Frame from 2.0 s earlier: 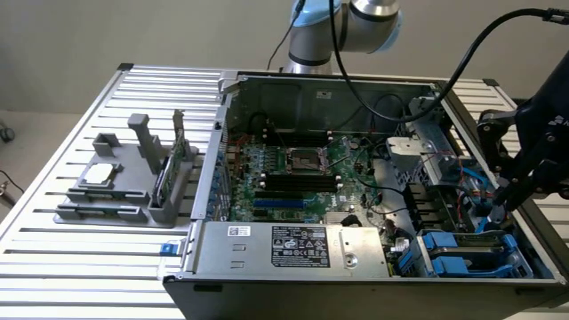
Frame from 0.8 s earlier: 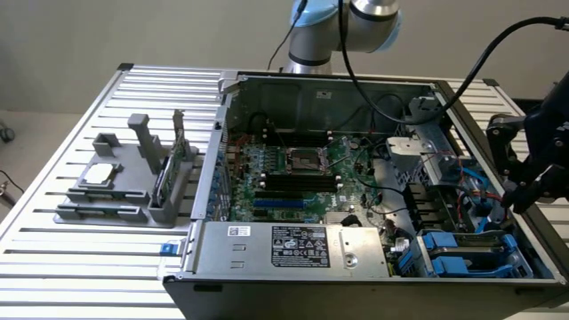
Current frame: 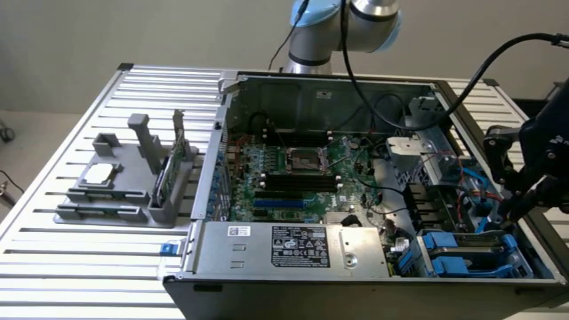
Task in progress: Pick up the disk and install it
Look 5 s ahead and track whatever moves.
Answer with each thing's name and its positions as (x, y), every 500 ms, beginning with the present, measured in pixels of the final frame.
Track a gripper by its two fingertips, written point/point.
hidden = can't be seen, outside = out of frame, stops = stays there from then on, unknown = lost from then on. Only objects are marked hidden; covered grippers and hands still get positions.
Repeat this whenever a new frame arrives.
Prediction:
gripper: (511, 216)/(502, 212) (511, 221)/(499, 215) (511, 224)/(496, 216) (509, 227)/(493, 219) (510, 229)/(494, 220) (511, 230)/(496, 221) (508, 230)/(493, 221) (510, 230)/(495, 221) (512, 231)/(497, 222) (513, 233)/(498, 223) (515, 234)/(500, 225)

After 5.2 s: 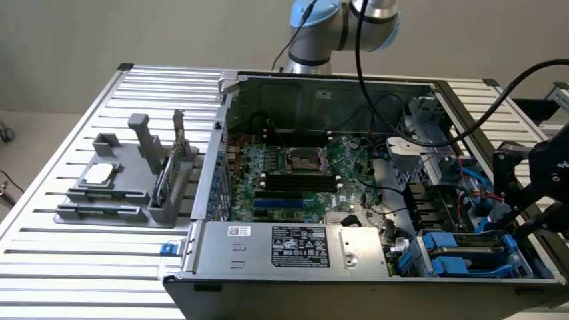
gripper: (515, 235)/(500, 225) (513, 234)/(498, 224) (511, 235)/(496, 224) (509, 235)/(495, 224) (507, 235)/(494, 224) (505, 234)/(492, 222) (502, 232)/(490, 221) (504, 232)/(492, 220) (505, 234)/(493, 222) (503, 233)/(493, 223) (498, 229)/(494, 225)

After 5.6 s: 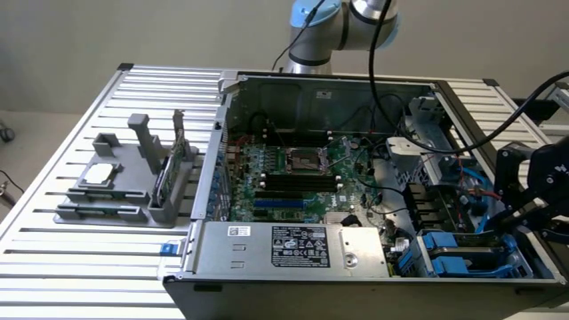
gripper: (497, 228)/(493, 224) (496, 225)/(492, 221) (490, 223)/(486, 219) (483, 223)/(479, 218) (478, 223)/(474, 218) (477, 223)/(473, 218) (479, 222)/(475, 218) stops

